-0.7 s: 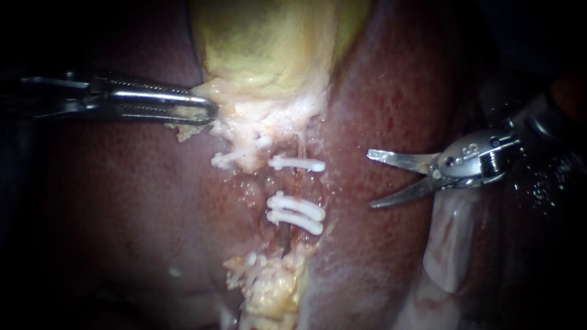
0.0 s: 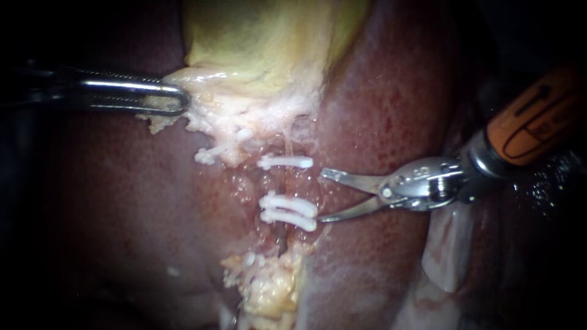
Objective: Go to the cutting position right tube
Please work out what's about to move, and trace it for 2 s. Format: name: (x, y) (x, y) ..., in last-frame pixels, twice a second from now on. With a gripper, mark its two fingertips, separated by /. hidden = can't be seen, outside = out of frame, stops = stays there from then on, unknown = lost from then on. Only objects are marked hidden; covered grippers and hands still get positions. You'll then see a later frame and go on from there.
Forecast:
right gripper: (322, 172)/(318, 219) (294, 173)/(295, 219) (266, 174)/(272, 218) (246, 176)/(252, 219) (238, 180)/(239, 222)

